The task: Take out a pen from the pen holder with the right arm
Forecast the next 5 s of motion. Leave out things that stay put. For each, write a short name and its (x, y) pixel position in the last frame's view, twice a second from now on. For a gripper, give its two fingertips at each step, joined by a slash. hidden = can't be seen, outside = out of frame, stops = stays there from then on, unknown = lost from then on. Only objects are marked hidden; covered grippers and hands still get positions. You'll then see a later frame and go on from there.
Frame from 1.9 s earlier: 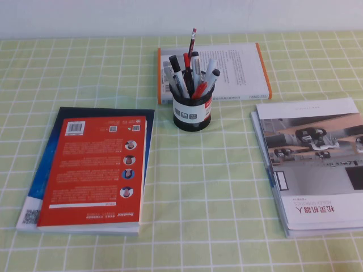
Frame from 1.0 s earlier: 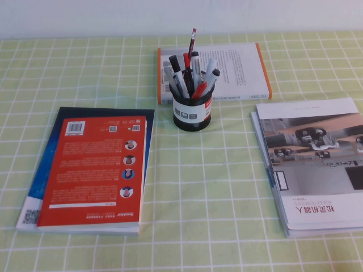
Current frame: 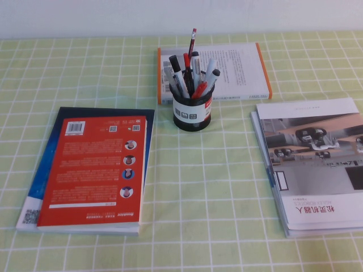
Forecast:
black robot gripper: outside outside outside outside (216, 104)/(234, 97) (188, 105)/(210, 94) (187, 90)/(209, 82) (189, 83)/(210, 79) (191, 81)/(211, 77) (189, 82)/(211, 78) (188, 82)/(207, 78)

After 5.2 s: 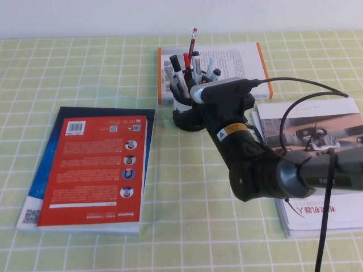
red retractable pen: (195, 100) (194, 99) (196, 80) (201, 72) (219, 140) (233, 155) (246, 162) (249, 164) (244, 164) stops
black robot gripper: (189, 80)/(205, 76) (197, 79)/(203, 76) (198, 50)/(204, 46) (202, 43)/(209, 41) (218, 110)/(224, 108) (228, 125)/(235, 124) (236, 135)/(245, 133) (234, 140)/(246, 137) (235, 138)/(253, 135) (267, 139)/(280, 134) (349, 204)/(362, 199)

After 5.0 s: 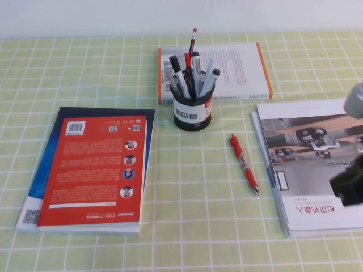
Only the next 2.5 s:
black robot gripper: (347, 201)/(362, 196) (362, 233)/(362, 227) outside outside outside outside

